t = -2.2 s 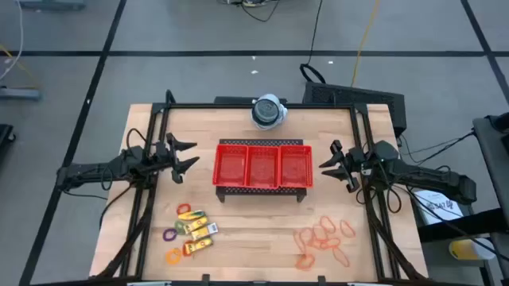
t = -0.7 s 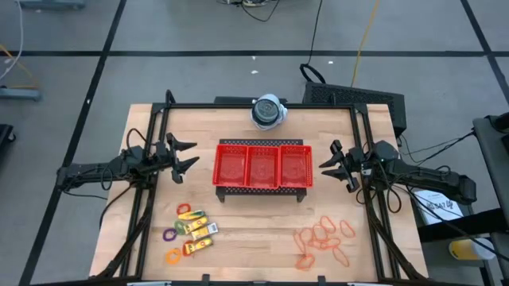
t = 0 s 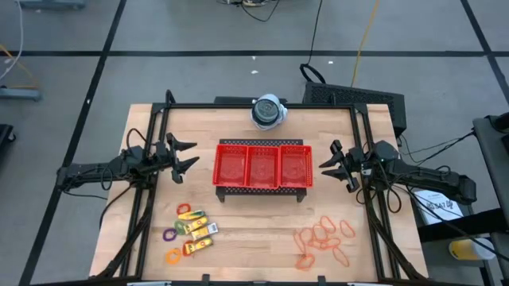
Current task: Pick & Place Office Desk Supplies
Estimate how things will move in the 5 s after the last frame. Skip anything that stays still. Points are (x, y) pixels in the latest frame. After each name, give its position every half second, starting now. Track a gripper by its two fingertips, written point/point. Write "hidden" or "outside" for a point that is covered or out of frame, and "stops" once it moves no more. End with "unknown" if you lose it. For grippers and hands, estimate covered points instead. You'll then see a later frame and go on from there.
robot's right gripper: (322, 172)/(320, 168) (322, 172)/(320, 168) (322, 172)/(320, 168) (322, 172)/(320, 168) (322, 172)/(320, 168) (324, 171)/(322, 167) (331, 160)/(328, 157) (350, 188)/(337, 176) (339, 214)/(340, 206) (344, 224)/(347, 216) (344, 223)/(346, 216)

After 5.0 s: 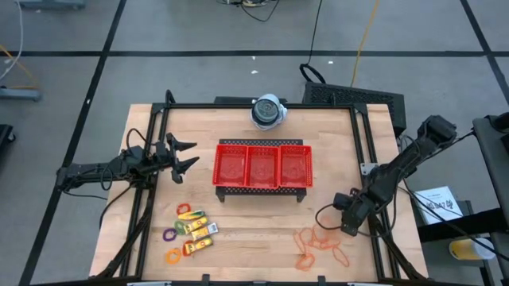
orange rubber band: (348, 229) hidden hidden (331, 225) (324, 227) (325, 228) (325, 227) stops
orange rubber band: (328, 225) (328, 225) (328, 225) (328, 225) (328, 225) (328, 225) (327, 223) (326, 220) (318, 221) (308, 223) (302, 224)
robot's right gripper: (344, 223)/(346, 216) (347, 215)/(348, 211) (343, 210)/(343, 210) (332, 203)/(332, 203) (320, 218)/(320, 215) (326, 222)/(324, 216) (329, 219)/(328, 215) (323, 213)/(323, 211) (332, 199)/(332, 198) (326, 215)/(325, 208) (325, 220)/(321, 208)

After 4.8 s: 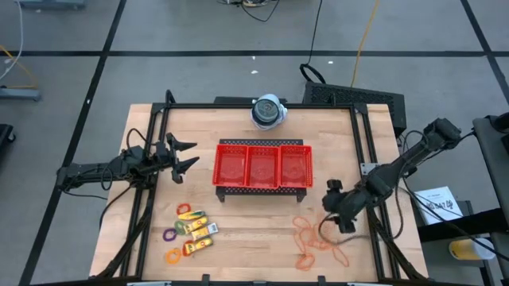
orange rubber band: (324, 223) (321, 225) (321, 225) (321, 225) (321, 222) (317, 212) (307, 195) (297, 179) (288, 162) (291, 167) (294, 172)
robot's right gripper: (326, 220)/(323, 207) (319, 220)/(314, 210) (322, 217)/(318, 209) (323, 212)/(323, 211) (321, 210)/(320, 210) (316, 209)/(316, 209) (306, 179)/(306, 179) (293, 157)/(293, 157) (293, 159)/(294, 152) (296, 165)/(297, 152) (304, 202)/(303, 188)

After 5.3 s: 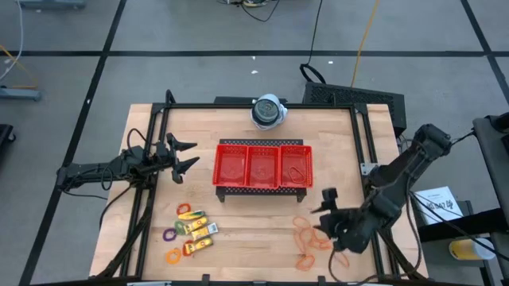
orange rubber band: (320, 234) hidden hidden hidden hidden hidden (313, 218) (302, 213) (289, 186) (287, 166) (291, 161)
robot's right gripper: (314, 226)/(312, 214) (330, 234)/(329, 224) (325, 234)/(325, 224) (320, 230)/(321, 221) (322, 225)/(323, 224) (321, 221)/(321, 221) (316, 212)/(316, 212) (302, 203)/(302, 203) (290, 177)/(290, 177) (288, 156)/(288, 156) (294, 151)/(294, 151)

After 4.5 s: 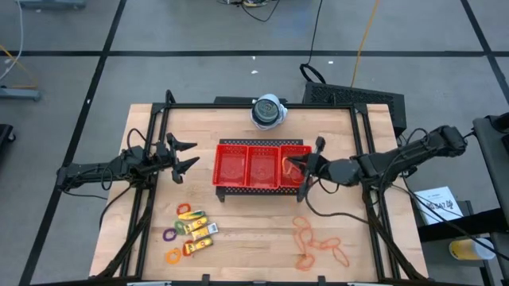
orange rubber band: (287, 166) (291, 161) (293, 158) (292, 156) (294, 162) (297, 173) stops
robot's right gripper: (288, 156)/(288, 156) (294, 151)/(294, 151) (295, 149)/(295, 149) (295, 150)/(296, 149) (294, 152)/(297, 147) (294, 154)/(298, 148) (291, 191)/(290, 182) (319, 268)/(311, 250) (304, 249)/(303, 235) (304, 240)/(303, 229) (306, 236)/(306, 227)

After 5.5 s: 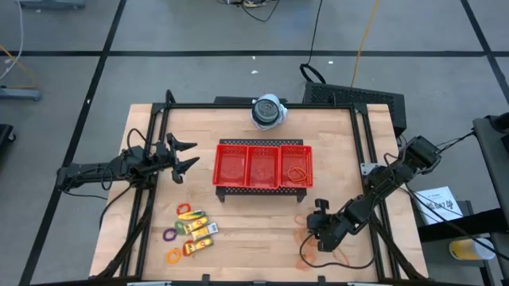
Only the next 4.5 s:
orange rubber band: (303, 222) (303, 222) (302, 224) (302, 225) (302, 225) (301, 225) (301, 225) (295, 222) (293, 223) (291, 220)
robot's right gripper: (308, 233)/(308, 226) (308, 230)/(308, 229) (307, 230)/(307, 230) (300, 231)/(300, 224) (296, 232)/(296, 225) (296, 229)/(296, 225) (296, 222)/(296, 222) (292, 223)/(292, 223) stops

